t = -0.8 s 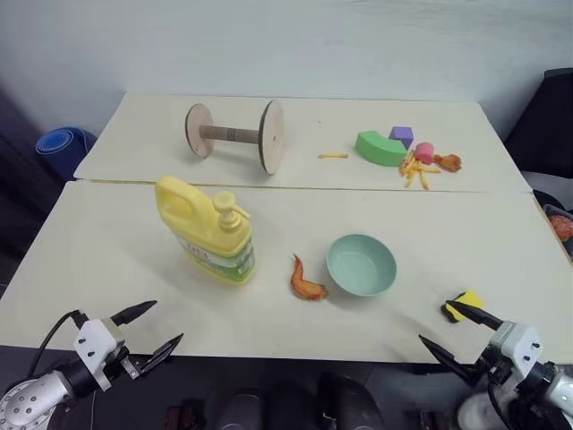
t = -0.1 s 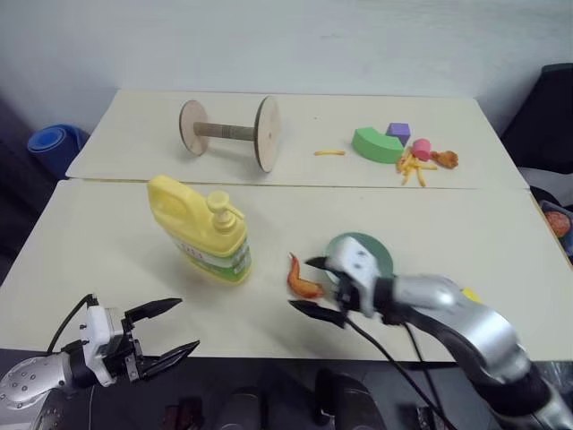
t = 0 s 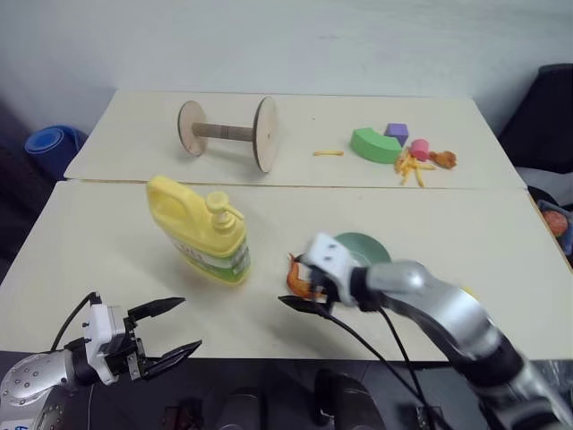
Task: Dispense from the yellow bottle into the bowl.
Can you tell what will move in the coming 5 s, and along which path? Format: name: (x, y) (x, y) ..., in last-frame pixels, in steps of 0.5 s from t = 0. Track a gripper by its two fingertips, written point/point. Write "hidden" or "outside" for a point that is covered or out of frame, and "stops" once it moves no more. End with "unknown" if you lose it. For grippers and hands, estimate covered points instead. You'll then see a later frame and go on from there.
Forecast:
toy chicken wing: (302, 280) (293, 281) (348, 262) (433, 255) (465, 262) (466, 263) (465, 262) hidden hidden hidden hidden
green bowl: (358, 263) (356, 262) (360, 264) (358, 262) (357, 262) (355, 258) (348, 250) (318, 243) (283, 236) (277, 231) (300, 237)
left gripper: (185, 299)/(202, 341) (199, 290)/(216, 332) (210, 282)/(226, 323) (224, 268)/(241, 311) (222, 262)/(240, 305) (195, 249)/(215, 287) (160, 226)/(182, 257) (190, 198)/(203, 215) (234, 175)/(236, 180) (230, 171)/(233, 175) (206, 173)/(209, 178)
right gripper: (278, 297)/(294, 259) (281, 295)/(290, 275) (347, 280)/(353, 263) (432, 272)/(443, 250) (396, 285)/(414, 253) (345, 287)/(361, 258) (330, 277)/(340, 263) (307, 280)/(311, 271) (283, 284)/(283, 273) (276, 277)/(277, 266) (297, 279)/(299, 267)

